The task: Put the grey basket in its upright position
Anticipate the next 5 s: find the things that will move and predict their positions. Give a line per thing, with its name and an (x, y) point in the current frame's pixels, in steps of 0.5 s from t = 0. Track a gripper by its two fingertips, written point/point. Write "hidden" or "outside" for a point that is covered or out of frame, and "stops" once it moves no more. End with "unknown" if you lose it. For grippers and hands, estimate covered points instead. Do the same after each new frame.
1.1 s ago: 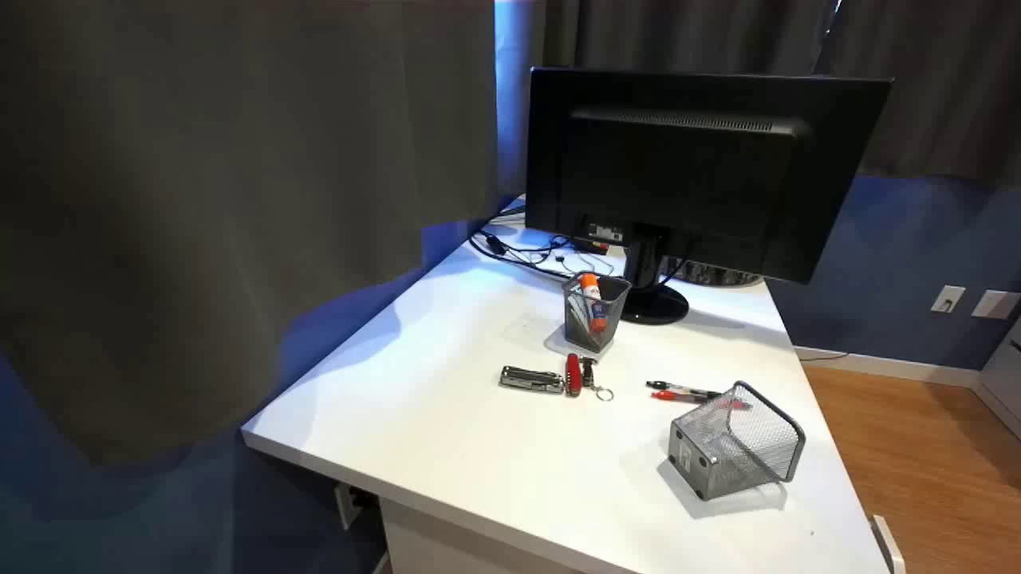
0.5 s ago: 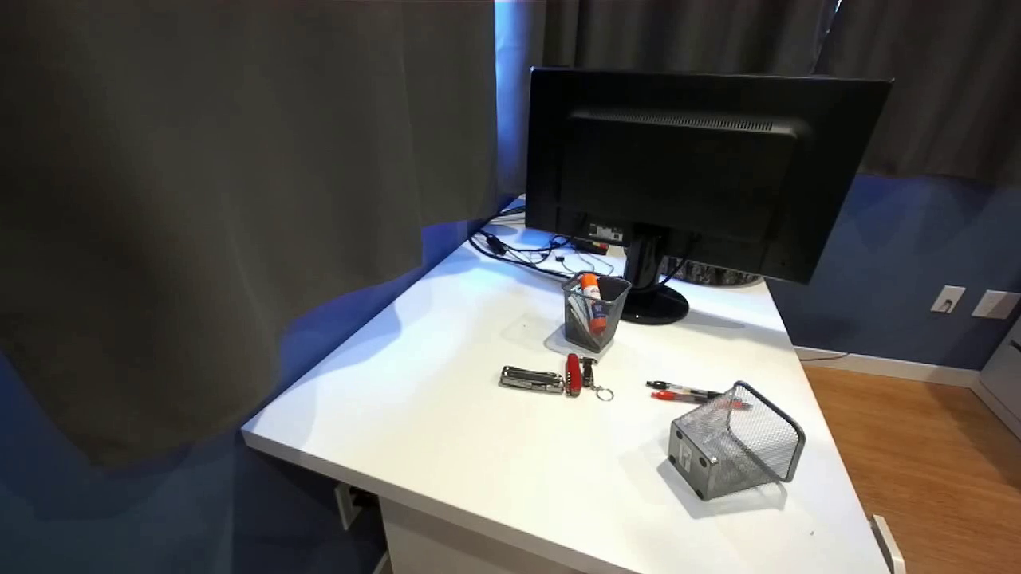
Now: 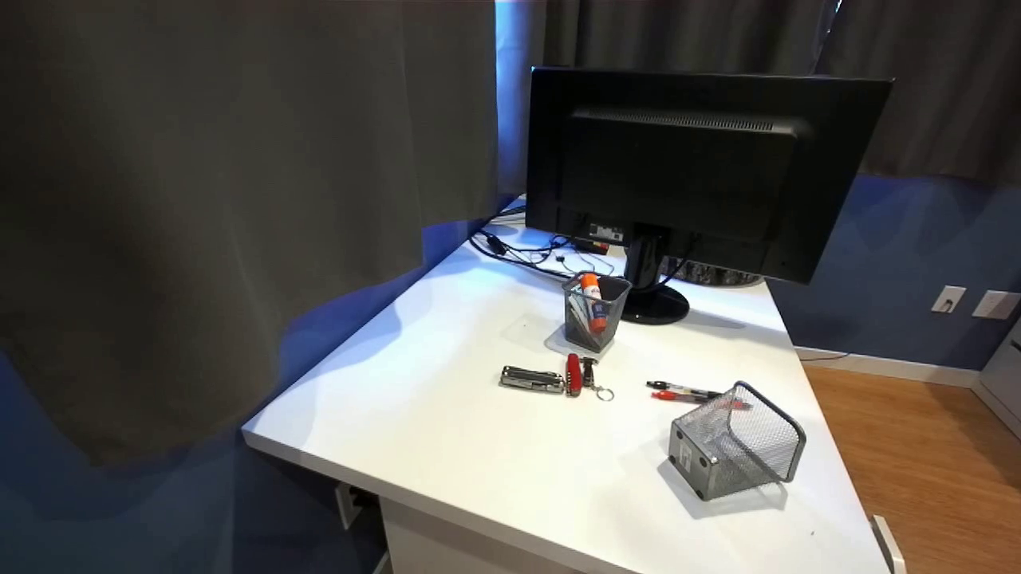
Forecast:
gripper: outside outside outside outside (968, 390)/(992, 371) (859, 411)/(882, 384) (800, 413)/(808, 380) (775, 427)/(781, 391) (759, 423)/(763, 404) (759, 411)/(759, 408) (751, 388)/(752, 385)

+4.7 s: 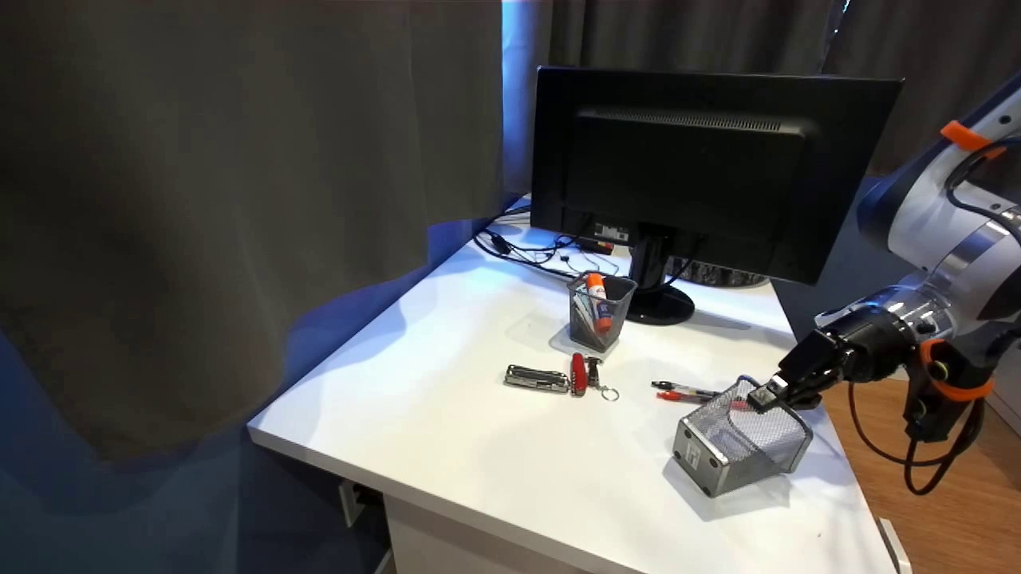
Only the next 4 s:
grey mesh basket: (742, 437) (759, 432) (776, 427) (792, 423) (803, 425) (813, 428) stops
gripper: (758, 408)/(759, 405) (746, 381)/(746, 379) (754, 379)/(752, 377) (796, 398)/(794, 398) (812, 388)/(810, 389) (811, 394)/(807, 397) (812, 357)/(790, 369) (867, 293)/(832, 305) (961, 241)/(939, 254)

